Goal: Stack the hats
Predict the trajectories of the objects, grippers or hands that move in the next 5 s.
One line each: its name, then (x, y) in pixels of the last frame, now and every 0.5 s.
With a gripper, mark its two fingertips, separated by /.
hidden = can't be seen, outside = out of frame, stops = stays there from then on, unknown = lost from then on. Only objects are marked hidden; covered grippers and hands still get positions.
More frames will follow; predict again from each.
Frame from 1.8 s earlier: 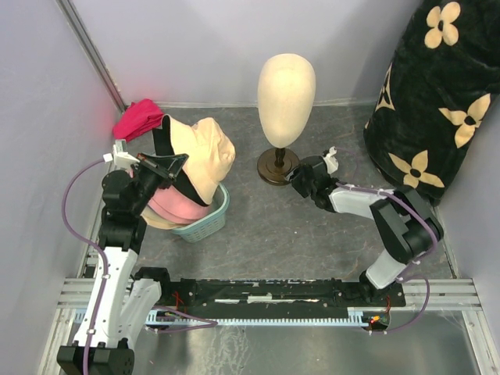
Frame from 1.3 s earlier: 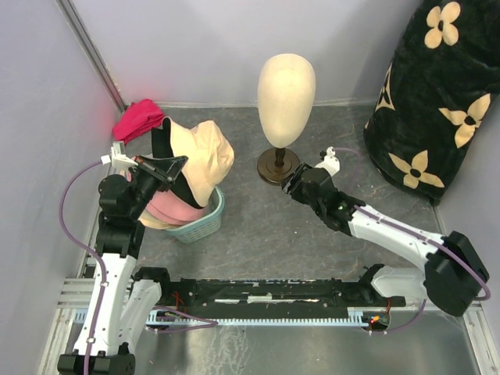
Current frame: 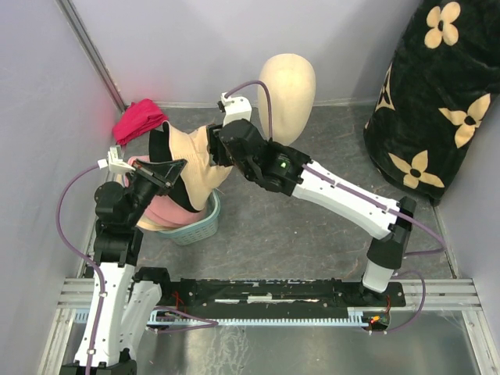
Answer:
peach bucket hat: (198, 162) (198, 162) (198, 163) (197, 163) (197, 163) (196, 163) (190, 163) (182, 163) (185, 168) stops
black bucket hat: (181, 169) (181, 169) (180, 170) (179, 170) (179, 170) (178, 171) (172, 173) (166, 176) (169, 179) stops
teal plastic basket: (181, 206) (180, 206) (179, 207) (179, 207) (179, 207) (179, 207) (177, 207) (174, 207) stops
robot's left gripper: (184, 160)/(184, 160) (184, 160)/(184, 160) (184, 162)/(184, 162) (184, 163)/(184, 163) (182, 162)/(182, 162) (182, 160)/(182, 160) (175, 159)/(175, 159) (163, 163)/(163, 163) (164, 167)/(164, 167) (164, 171)/(164, 171) (164, 172)/(164, 172)
robot's right gripper: (210, 146)/(229, 142) (211, 142)/(228, 139) (208, 145)/(220, 143) (212, 142)/(215, 142) (211, 138)/(213, 137) (200, 121)/(201, 121) (204, 135)/(219, 128) (220, 158)/(235, 151) (212, 156)/(228, 151) (215, 166)/(231, 162) (221, 165)/(228, 164)

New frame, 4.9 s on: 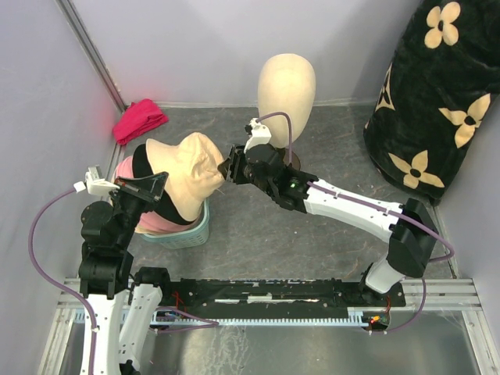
peach bucket hat: (186, 172) (186, 172) (187, 172) (185, 170) (184, 164) (197, 153) (206, 137) (200, 114) (204, 83) (228, 53) (251, 50)
black bucket hat: (171, 181) (171, 182) (173, 183) (175, 184) (178, 184) (181, 184) (183, 184) stops
robot's left gripper: (164, 172)/(164, 172) (164, 172)/(164, 172) (154, 173)/(159, 165) (150, 174)/(154, 165) (147, 179)/(150, 169) (145, 172)/(147, 162) (144, 168)/(147, 159) stops
robot's right gripper: (221, 165)/(230, 165) (222, 163)/(222, 163) (225, 160)/(225, 160) (220, 143)/(220, 143) (217, 136)/(217, 136) (214, 114)/(214, 114) (207, 107)/(207, 107) (200, 78)/(200, 78) (203, 42)/(203, 42) (237, 1)/(237, 1) outside

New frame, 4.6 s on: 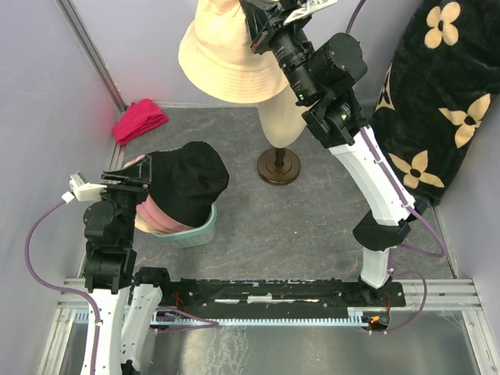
peach bucket hat: (233, 49) (257, 51) (272, 58) (277, 72) (279, 82) (280, 86) (281, 89) (282, 90) stops
robot's left gripper: (145, 165)/(147, 155) (146, 165)/(148, 155) (151, 155)/(153, 145) (151, 133)/(153, 123) (183, 103)/(187, 93) (213, 94)/(219, 84) (228, 97)/(234, 87) (233, 96)/(238, 85) (236, 97)/(240, 86) (235, 102)/(240, 90) (243, 100)/(247, 88)
robot's right gripper: outside outside (286, 13)/(286, 13) (285, 32)/(285, 32) (284, 47)/(284, 47) (285, 54)/(285, 54) (282, 59)/(289, 58) (287, 66)/(304, 64) (332, 83)/(348, 89) (352, 99)/(359, 110) (344, 93)/(345, 106)

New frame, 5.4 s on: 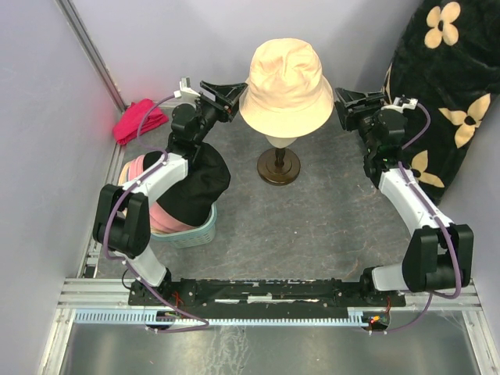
peach bucket hat: (286, 90) (286, 90) (287, 90) (287, 92) (287, 95) (287, 100) stops
robot's left gripper: (244, 97)/(246, 85) (244, 94)/(245, 84) (246, 94)/(247, 90) (246, 92)/(246, 92) (248, 99)/(248, 99) (250, 103)/(250, 103) (250, 105)/(250, 105) (249, 106)/(249, 106) (248, 117)/(249, 112) (242, 119)/(245, 109) (229, 96)/(232, 84)
robot's right gripper: (338, 90)/(337, 102) (333, 85)/(330, 96) (330, 81)/(328, 86) (328, 85)/(328, 85) (326, 90)/(326, 90) (323, 101)/(323, 101) (321, 102)/(321, 102) (320, 103)/(320, 103) (320, 104)/(319, 110) (328, 106)/(328, 115) (342, 95)/(345, 104)

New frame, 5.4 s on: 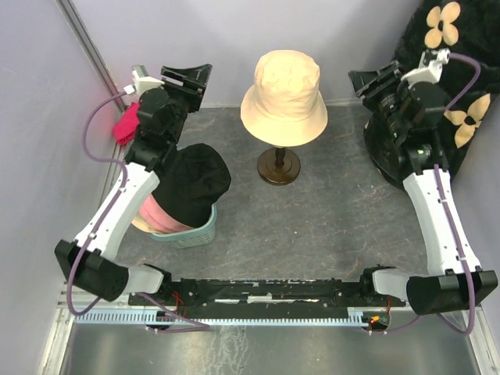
black bucket hat: (188, 183) (188, 183) (188, 183) (188, 183) (188, 183) (188, 183) (188, 183) (186, 182) (183, 177) (182, 170) (183, 163)
robot's left gripper: (204, 80)/(208, 66) (162, 102)/(168, 85) (143, 133)/(149, 113) (137, 148)/(145, 128) (136, 151)/(144, 130) (136, 152)/(143, 132) (135, 153)/(143, 133) (136, 153)/(143, 133) (138, 151)/(145, 130) (138, 151)/(145, 131) (138, 170)/(142, 150)
robot's right gripper: (350, 73)/(358, 80) (265, 69)/(278, 64) (209, 142)/(222, 133) (210, 159)/(224, 152) (207, 165)/(221, 159) (206, 164)/(219, 159) (208, 159)/(209, 159) (207, 156)/(207, 156) (201, 144)/(201, 144) (199, 134)/(199, 134) (202, 127)/(202, 127)

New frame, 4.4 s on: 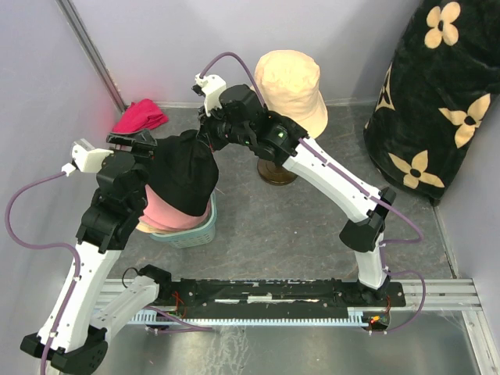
black bucket hat: (182, 171) (183, 164) (183, 161) (186, 149) (184, 134) (179, 117) (205, 79) (247, 51) (288, 42) (307, 41) (297, 46)
robot's left gripper: (138, 151)/(145, 130) (139, 165)/(144, 145) (140, 178)/(141, 158) (142, 178)/(143, 158) (144, 178)/(146, 158) (144, 174)/(145, 155) (143, 172)/(144, 152) (145, 169)/(146, 149) (150, 145)/(153, 125) (168, 101)/(176, 82) (210, 73)/(221, 56)
robot's right gripper: (199, 135)/(199, 135) (201, 128)/(201, 128) (202, 126)/(202, 126) (200, 112)/(200, 112) (197, 92)/(197, 92) (195, 79)/(195, 79) (233, 24)/(233, 24) outside outside outside outside

